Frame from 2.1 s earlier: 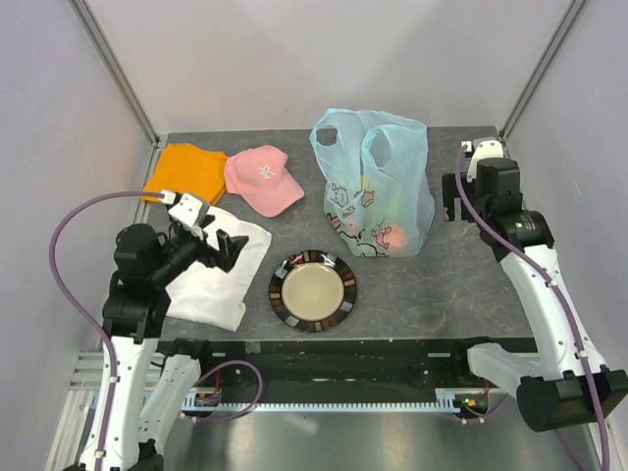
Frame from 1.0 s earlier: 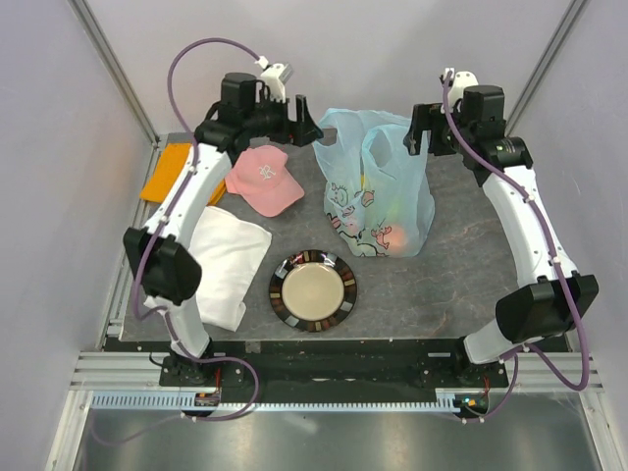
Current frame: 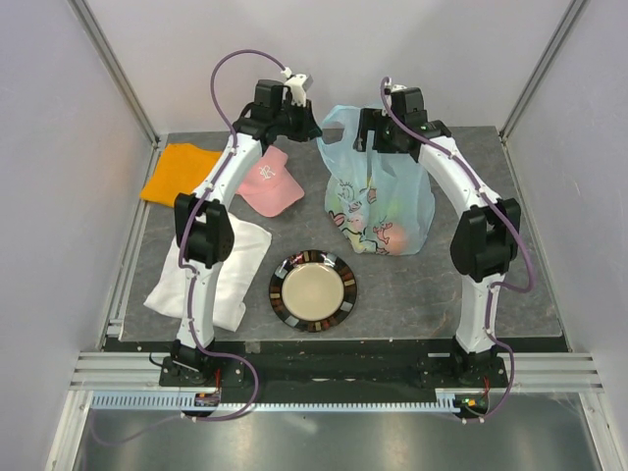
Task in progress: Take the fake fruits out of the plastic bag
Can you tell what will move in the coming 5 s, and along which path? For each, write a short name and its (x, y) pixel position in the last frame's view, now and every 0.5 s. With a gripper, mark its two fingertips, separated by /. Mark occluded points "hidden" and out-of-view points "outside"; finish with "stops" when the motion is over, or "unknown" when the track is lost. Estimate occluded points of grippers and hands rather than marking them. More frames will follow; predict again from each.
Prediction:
light blue plastic bag: (376, 182) (376, 183) (376, 181) (377, 167) (371, 136) (369, 167) (367, 172) (361, 184) (357, 188) (353, 187) (354, 182)
yellow banana: (368, 189) (368, 189) (367, 189) hidden hidden (359, 165) hidden (347, 186) (355, 184) (356, 186) (365, 174)
green pear: hidden hidden hidden hidden hidden (347, 172) (345, 181) (343, 188) hidden (345, 186) hidden
orange fruit: (392, 238) (392, 238) (392, 238) (393, 225) (386, 174) (385, 166) (386, 165) hidden hidden hidden hidden
robot's left gripper: (321, 133)/(322, 133) (318, 129)/(318, 129) (321, 127)/(321, 127) (323, 104)/(323, 104) (319, 77)/(319, 77) (318, 200)/(318, 200) (322, 194)/(322, 194) (322, 197)/(322, 197) (310, 211)/(310, 211) (302, 214)/(302, 214) (303, 211)/(303, 211)
robot's right gripper: (356, 146)/(383, 147) (371, 128)/(389, 128) (369, 155)/(390, 158) (378, 106)/(378, 106) (411, 63)/(411, 63) (417, 215)/(436, 212) (373, 161)/(380, 154) (343, 202)/(346, 200) (356, 177)/(364, 174) (349, 186)/(365, 178) (355, 185)/(364, 180)

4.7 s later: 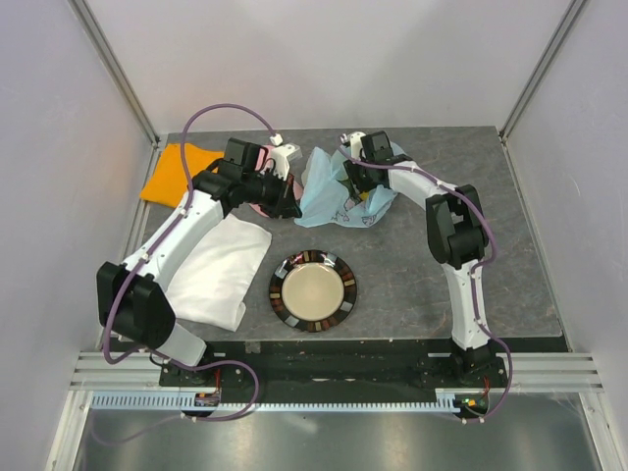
light blue plastic bag: (351, 187) (357, 177) (359, 175) (357, 169) (359, 170) (360, 171) (360, 171) (356, 180) (347, 195) (343, 199) (349, 201)
yellow banana: (357, 188) (374, 160) (344, 211) (311, 257) (322, 295) (325, 304) stops
green pear: (345, 185) hidden hidden hidden hidden hidden hidden (342, 184) (340, 194) (336, 201) (335, 204)
orange fruit: hidden hidden hidden (395, 181) (398, 180) (398, 180) hidden hidden hidden (388, 195) hidden
bunch of green grapes: hidden (367, 176) hidden (361, 165) (362, 169) (362, 170) hidden hidden (352, 194) (352, 191) hidden
robot's left gripper: (302, 214)/(302, 214) (306, 203)/(306, 203) (311, 191)/(311, 191) (297, 171)/(297, 171) (291, 166)/(291, 166) (292, 167)/(292, 167) (293, 167)/(293, 167) (296, 191)/(296, 191) (287, 218)/(287, 218) (272, 223)/(272, 223) (291, 236)/(291, 236)
robot's right gripper: (354, 190)/(362, 185) (362, 164)/(371, 158) (338, 212)/(343, 205) (303, 263)/(304, 253) (315, 317)/(312, 306) (329, 325)/(322, 308) (318, 270)/(311, 240) (337, 190)/(344, 177) (353, 202)/(363, 194) (377, 184)/(392, 174) (336, 208)/(345, 198)

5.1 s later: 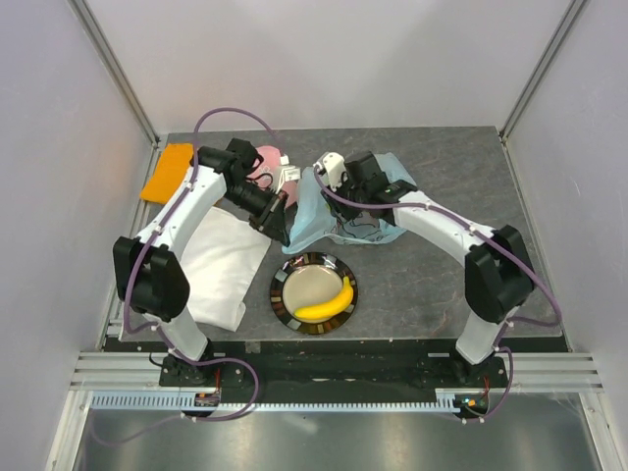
light blue plastic bag: (350, 201) (347, 199) (345, 199) (345, 197) (348, 192) stops
green pear: (335, 204) (335, 205) (335, 206) (332, 213) (320, 230) (315, 268) (329, 280) (333, 275) (336, 274) stops
robot's left gripper: (290, 243)/(290, 243) (280, 231)/(280, 231) (279, 238)/(279, 238) (282, 233)/(282, 233) (287, 215)/(287, 215) (291, 200)/(291, 200) (290, 199)/(290, 199) (289, 199)/(289, 199) (289, 199)/(289, 199) (291, 194)/(291, 194) (291, 193)/(291, 193)
robot's right gripper: (333, 213)/(340, 206) (327, 211)/(345, 194) (318, 207)/(338, 191) (326, 203)/(343, 191) (326, 196)/(339, 178) (310, 289)/(309, 265) (316, 288)/(320, 266) (320, 283)/(327, 262) (323, 282)/(330, 261) (327, 284)/(334, 264) (319, 263)/(329, 236)

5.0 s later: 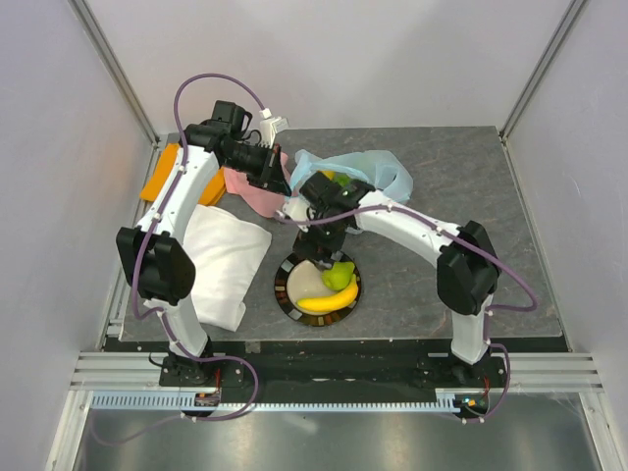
light blue plastic bag: (350, 187) (350, 194) (352, 202) (359, 197) (362, 196) (366, 194) (368, 193) (366, 191) (365, 187) (364, 185) (364, 182)
orange fruit: hidden hidden hidden (391, 193) (392, 189) (389, 187) (369, 198) (328, 240) (313, 257) stops
bunch of green grapes: (347, 184) (345, 187) (355, 198) (367, 196) (369, 196) (368, 196) (366, 196) hidden (364, 194) stops
yellow lemon: (326, 176) (325, 181) (326, 190) hidden hidden hidden hidden hidden hidden hidden hidden
robot's left gripper: (291, 193)/(291, 193) (293, 208)/(293, 208) (299, 218)/(299, 218) (300, 229)/(300, 229) (309, 228)/(309, 228) (313, 224)/(313, 224) (310, 220)/(310, 220) (310, 209)/(310, 209) (305, 195)/(305, 195) (297, 190)/(297, 190) (297, 190)/(297, 190)
robot's right gripper: (320, 268)/(330, 241) (343, 194)/(357, 177) (345, 212)/(348, 210) (380, 201)/(397, 190) (388, 199)/(412, 183) (391, 198)/(411, 187) (371, 206)/(387, 194) (322, 267)/(325, 244) (311, 272)/(317, 250) (307, 270)/(314, 249) (312, 271)/(319, 250)

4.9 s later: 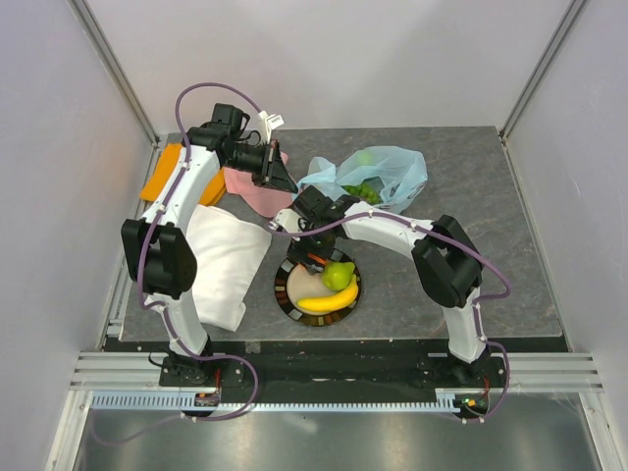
light blue plastic bag: (364, 184) (365, 176) (368, 182) (361, 185) (354, 190) (350, 198) (352, 200) (361, 204) (366, 217) (368, 213) (366, 207)
orange fruit: (310, 258) (307, 266) (304, 280) (302, 275) (301, 272) (301, 276) (295, 275) stops
green apple: (366, 159) hidden hidden hidden hidden (355, 187) (360, 190) hidden hidden (380, 196) (377, 194)
bunch of green grapes: (361, 192) hidden hidden hidden hidden hidden (361, 204) (369, 215) (370, 213) (370, 208) (369, 203)
yellow lemon: hidden hidden hidden hidden hidden hidden hidden (341, 205) (346, 201) (350, 193) (349, 190)
robot's left gripper: (297, 190)/(297, 190) (298, 190)/(298, 190) (303, 186)/(303, 186) (298, 181)/(298, 181) (291, 194)/(291, 194) (274, 217)/(274, 217) (289, 157)/(289, 157) (293, 205)/(293, 205) (291, 210)/(291, 210) (293, 211)/(293, 211) (297, 213)/(297, 213)
robot's right gripper: (312, 271)/(319, 250) (308, 260)/(319, 233) (321, 209)/(337, 191) (352, 249)/(363, 231) (358, 183)/(367, 160) (375, 232)/(380, 227) (378, 205)/(386, 199) (430, 218)/(443, 214) (381, 219)/(391, 212) (367, 200)/(392, 191) (361, 192)/(381, 186)

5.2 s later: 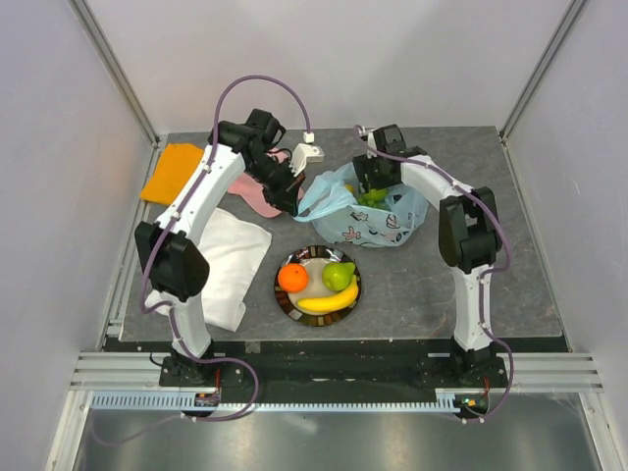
light blue plastic bag: (365, 206) (367, 203) (368, 197) (370, 194) (370, 195) (370, 195) (369, 198) (367, 201) (368, 202) (376, 195) (380, 197)
green apple: (376, 192) (390, 166) (333, 230) (311, 252) (313, 254) stops
robot's left gripper: (297, 214)/(297, 214) (299, 198)/(299, 198) (302, 166)/(302, 166) (302, 158)/(302, 158) (301, 158)/(301, 158) (303, 159)/(303, 159) (305, 161)/(305, 161) (298, 197)/(298, 197) (294, 195)/(294, 195) (324, 145)/(324, 145) (329, 155)/(329, 155)
robot's right gripper: (362, 190)/(383, 184) (380, 168)/(401, 158) (315, 256)/(319, 232) (304, 263)/(313, 245) (307, 264)/(316, 246) (308, 267)/(319, 246) (309, 235)/(321, 213) (357, 163)/(371, 151) (378, 203)/(385, 199) (432, 173)/(444, 169) (425, 165)/(454, 156)

